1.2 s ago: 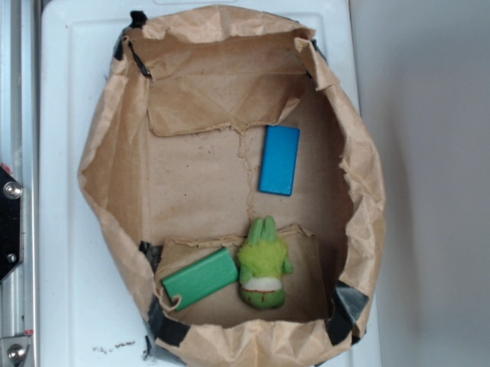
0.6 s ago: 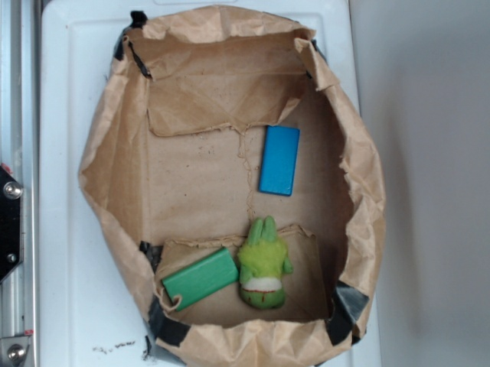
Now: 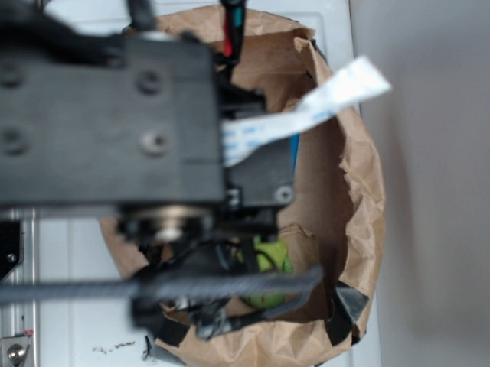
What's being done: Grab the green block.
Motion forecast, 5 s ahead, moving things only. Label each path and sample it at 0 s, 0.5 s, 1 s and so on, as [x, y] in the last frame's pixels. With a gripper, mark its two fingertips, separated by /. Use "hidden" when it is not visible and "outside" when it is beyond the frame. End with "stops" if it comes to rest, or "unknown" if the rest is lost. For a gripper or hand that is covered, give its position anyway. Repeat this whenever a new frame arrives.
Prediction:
black robot gripper: [195, 256]/[191, 145] [228, 230]/[224, 134] [227, 238]/[227, 145] [226, 241]/[229, 151] [209, 248]/[207, 161] [187, 257]/[178, 173] [193, 280]/[180, 203] [208, 302]/[196, 231] [223, 300]/[209, 238] [225, 294]/[211, 242] [227, 289]/[213, 245]

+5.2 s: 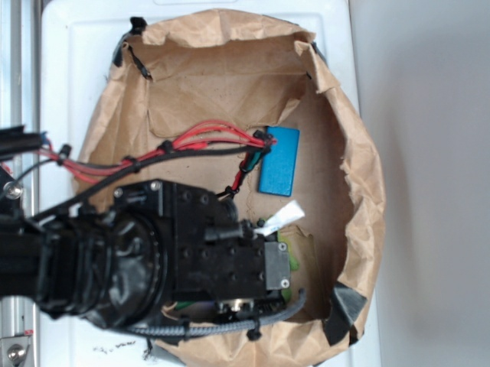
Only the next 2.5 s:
green block: [201, 278] [217, 247] [225, 201] [198, 178] [190, 196] [202, 200]
green plush toy: [272, 263] [285, 256] [283, 255] [273, 258] stops
blue block: [279, 161] [280, 160] [283, 149] [284, 138] [284, 138] hidden
black robot gripper: [228, 287]/[214, 246] [242, 259]/[233, 224] [248, 216]/[241, 181] [225, 195]/[217, 154] [221, 216]/[213, 170] [234, 222]/[226, 173]

